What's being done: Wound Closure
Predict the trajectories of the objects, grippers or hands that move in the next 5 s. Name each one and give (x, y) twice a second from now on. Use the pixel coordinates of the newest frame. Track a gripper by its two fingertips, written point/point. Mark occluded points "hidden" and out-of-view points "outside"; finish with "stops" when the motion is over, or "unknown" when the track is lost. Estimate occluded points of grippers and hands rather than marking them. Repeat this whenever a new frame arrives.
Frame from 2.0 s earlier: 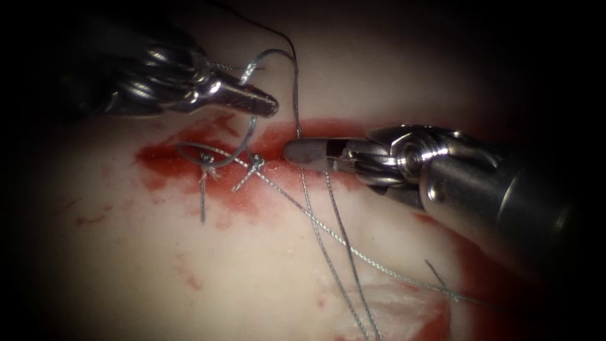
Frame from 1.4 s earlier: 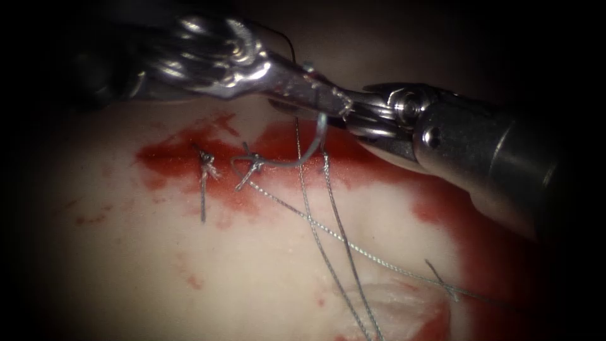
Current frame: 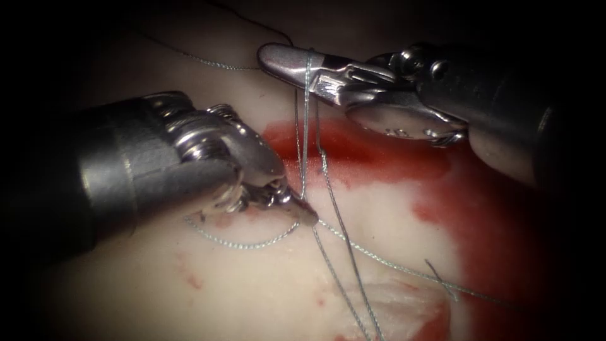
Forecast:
braided suture thread: (307, 202) (311, 196) (315, 178) (324, 180) (320, 193) (321, 196) (322, 199) (323, 201) (324, 204) stops
left gripper: (316, 219)/(312, 224) (314, 211)/(309, 216) (301, 159)/(294, 163) (297, 136)/(290, 140) (283, 146)/(276, 150) (293, 155)/(286, 159) (303, 162)/(296, 166) (309, 168)/(303, 171) (317, 171)/(310, 175) (325, 173)/(318, 177) (327, 175)/(321, 179)
right gripper: (259, 54)/(259, 61) (266, 57)/(266, 63) (281, 80)/(280, 86) (297, 116)/(297, 123) (319, 160)/(320, 166) (327, 184)/(330, 190) (345, 193)/(348, 199) (346, 203)/(351, 209) (351, 215)/(357, 207) (358, 227)/(364, 201) (362, 232)/(364, 211)

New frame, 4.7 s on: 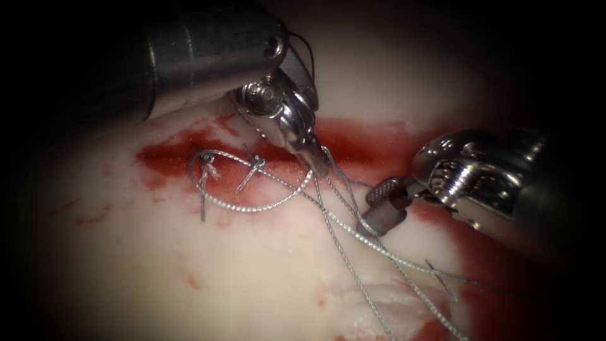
braided suture thread: (324, 208) (324, 208) (311, 203) (289, 194) (273, 195) (277, 193) (283, 192) (285, 193) (286, 195) (287, 197) (285, 204)
left gripper: (328, 174)/(321, 178) (327, 176)/(320, 180) (292, 207)/(285, 212) (233, 258)/(226, 263) (181, 324)/(174, 328) (197, 340)/(190, 340) (213, 340)/(207, 340) (217, 340)/(210, 340) stops
right gripper: (361, 231)/(367, 199) (362, 233)/(361, 219) (362, 182)/(359, 176) (362, 97)/(360, 91) (323, 73)/(321, 68) (329, 51)/(327, 45) (331, 35)/(331, 29) (334, 33)/(334, 28) (338, 35)/(338, 29) (342, 37)/(342, 30) (332, 48)/(331, 41)

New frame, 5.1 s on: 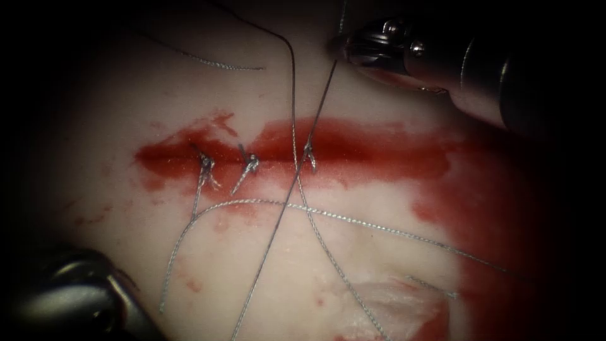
braided suture thread: (284, 206) (287, 224) (280, 226) (276, 216) (276, 203) (281, 197) (291, 190) (300, 196) (308, 204) (308, 214) (310, 218)
left gripper: (220, 340)/(213, 340) (227, 340)/(221, 340) (206, 340)/(200, 340) (197, 306)/(192, 310) (216, 251)/(212, 260) (226, 202)/(225, 211) (222, 118)/(222, 129) (271, 106)/(268, 114) (289, 143)/(285, 152) (311, 188)/(308, 196) (314, 194)/(310, 202)
right gripper: (329, 50)/(329, 44) (339, 54)/(339, 47) (354, 30)/(350, 20) (390, 46)/(388, 38) (396, 79)/(394, 73) (343, 111)/(340, 104) (269, 138)/(268, 128) (288, 128)/(287, 118) (276, 75)/(276, 66) (270, 79)/(272, 71) (304, 71)/(306, 65)

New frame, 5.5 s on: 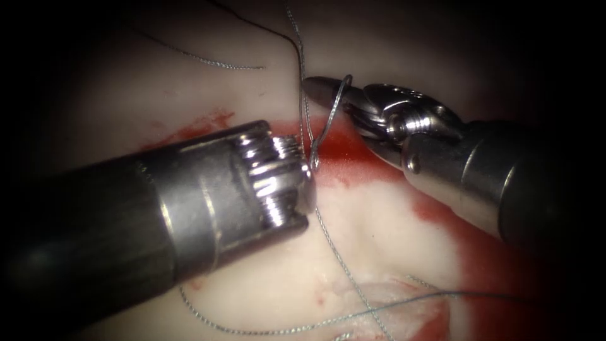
braided suture thread: (309, 220) (308, 220) (306, 219) (303, 218) (301, 218) (289, 175) (294, 170) (301, 178) (318, 185) (326, 195) (313, 195)
left gripper: (312, 187)/(308, 194) (311, 186)/(307, 194) (309, 184)/(306, 192) (306, 181)/(302, 188) (293, 170)/(289, 177) (218, 72)/(210, 76) (237, 34)/(228, 37) (294, 23)/(285, 25) (337, 36)/(330, 39) (349, 50)/(342, 53) (279, 63)/(275, 68)
right gripper: (302, 86)/(304, 81) (300, 91)/(308, 83) (284, 89)/(311, 74) (265, 82)/(306, 65) (297, 66)/(301, 61) (322, 126)/(322, 117) (361, 209)/(353, 200) (301, 246)/(291, 237) (308, 266)/(300, 257) (323, 288)/(317, 281) (338, 279)/(334, 259)

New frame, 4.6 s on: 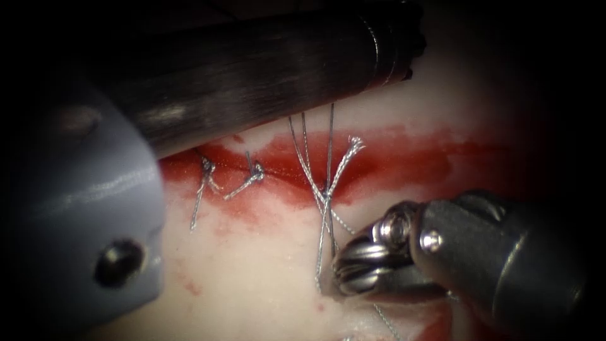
braided suture thread: (327, 197) (310, 194) (293, 192) (275, 189) (256, 185) (256, 185) (256, 185) (256, 185) (256, 185) (257, 188) (255, 191)
left gripper: (350, 52)/(343, 56) (261, 66)/(258, 70) (171, 81)/(172, 85) (104, 116)/(108, 121) (124, 211)/(121, 217) (126, 213)/(123, 219) (126, 213)/(123, 219) (126, 214)/(123, 220) (127, 216)/(124, 222) (126, 209)/(123, 215) (124, 171)/(121, 178)
right gripper: (326, 293)/(320, 286) (341, 276)/(337, 252) (356, 260)/(355, 218) (353, 243)/(359, 190) (295, 232)/(321, 191) (310, 231)/(313, 220) (320, 226)/(318, 221) (318, 229)/(315, 223) (329, 216)/(327, 210) (348, 231)/(347, 219) (363, 214)/(368, 175)

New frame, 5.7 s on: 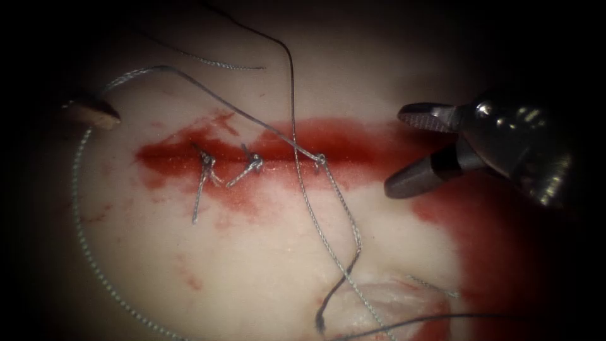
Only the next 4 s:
braided suture thread: (251, 194) (269, 186) (284, 180) (284, 180) (284, 180) (277, 185) (269, 192) (251, 223) (251, 246)
right gripper: (385, 189)/(398, 114) (342, 176)/(355, 106) (303, 162)/(316, 97) (279, 150)/(295, 87) (245, 144)/(264, 85) (255, 135)/(268, 88) (275, 125)/(282, 94) (345, 166)/(353, 101) (381, 152)/(395, 93)

